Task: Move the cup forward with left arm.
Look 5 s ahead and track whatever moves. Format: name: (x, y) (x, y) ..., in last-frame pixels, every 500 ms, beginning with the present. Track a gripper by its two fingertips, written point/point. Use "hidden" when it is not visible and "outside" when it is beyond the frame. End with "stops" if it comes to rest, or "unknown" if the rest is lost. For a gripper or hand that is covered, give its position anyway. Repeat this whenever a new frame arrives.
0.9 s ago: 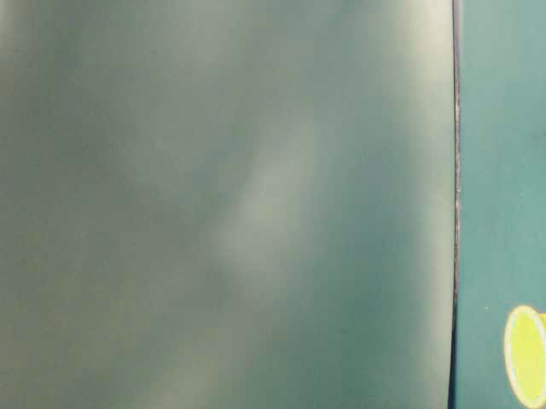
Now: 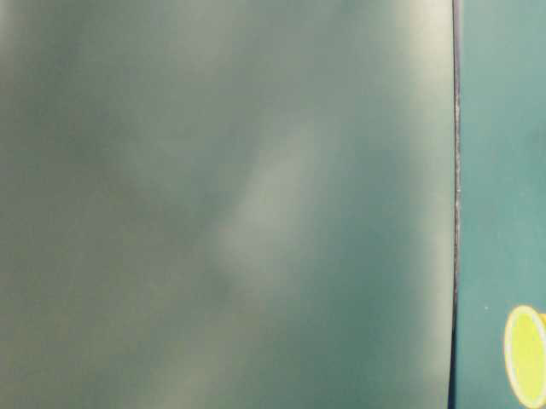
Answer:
yellow plastic cup: (529, 356) (529, 356) (529, 356) (529, 356) (529, 356) (528, 347) (530, 332) (532, 317) (529, 307) (527, 304) (541, 334)
robot gripper: outside outside outside outside (539, 396)/(544, 407) (539, 371)/(544, 397) (541, 348)/(544, 380) (542, 325)/(544, 363) (537, 315)/(544, 352) (534, 313)/(544, 353) (544, 349)/(544, 395)

